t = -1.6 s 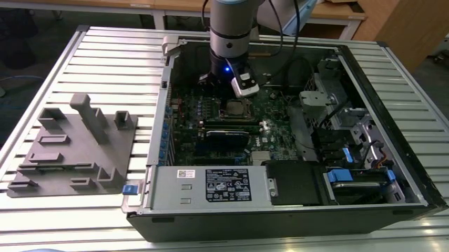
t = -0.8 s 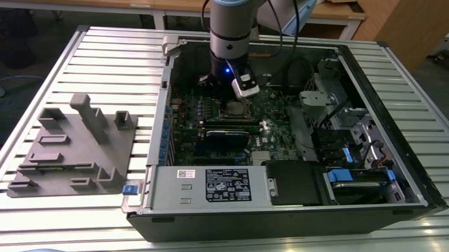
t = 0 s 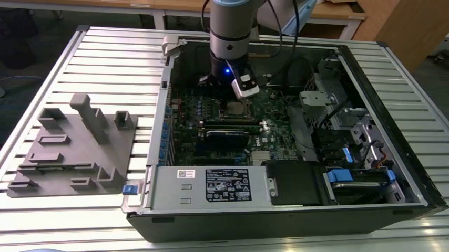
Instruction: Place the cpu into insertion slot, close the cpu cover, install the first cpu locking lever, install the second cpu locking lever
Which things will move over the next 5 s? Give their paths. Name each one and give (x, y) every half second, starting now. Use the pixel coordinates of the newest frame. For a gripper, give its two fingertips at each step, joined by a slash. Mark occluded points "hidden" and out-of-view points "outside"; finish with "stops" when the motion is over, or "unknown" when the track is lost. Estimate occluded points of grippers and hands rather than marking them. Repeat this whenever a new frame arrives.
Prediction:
gripper: (225, 112)/(224, 112) (225, 112)/(224, 112) (225, 112)/(224, 112) (225, 112)/(224, 112) (225, 112)/(225, 112) (225, 110)/(225, 110) (225, 107)/(225, 107) (226, 103)/(225, 103) stops

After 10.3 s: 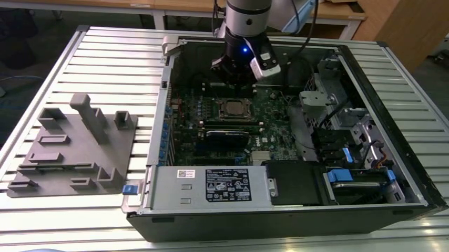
gripper: (237, 99)/(237, 99) (233, 99)/(233, 99) (227, 99)/(227, 99) (224, 99)/(224, 99) (224, 99)/(224, 99) (224, 98)/(224, 98) (224, 98)/(224, 98) (224, 97)/(224, 97) (220, 98)/(220, 98) (216, 98)/(216, 98) (215, 98)/(214, 98)

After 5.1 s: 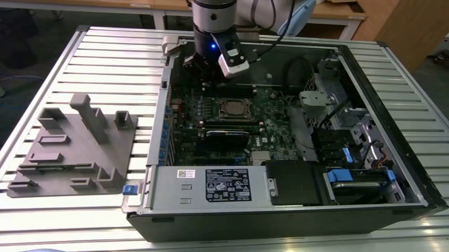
gripper: (215, 98)/(214, 98) (215, 96)/(214, 96) (215, 96)/(214, 96) (212, 96)/(211, 96) (210, 96)/(209, 96) (210, 96)/(209, 96) (208, 96)/(208, 96) stops

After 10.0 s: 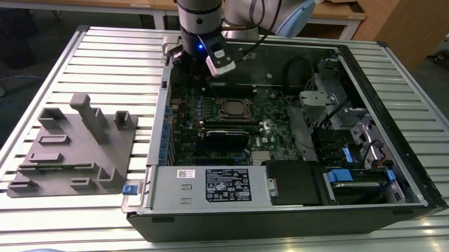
second cpu locking lever: (213, 90) (213, 90) (213, 90) (214, 89) (216, 88) (219, 88) (221, 88) (225, 90) (229, 91) stops
gripper: (204, 89)/(204, 89) (204, 88)/(204, 88) (206, 88)/(206, 88) (209, 88)/(208, 88) (212, 88)/(212, 88) (216, 88)/(215, 88) (219, 88)/(218, 88) (221, 88)/(221, 88) stops

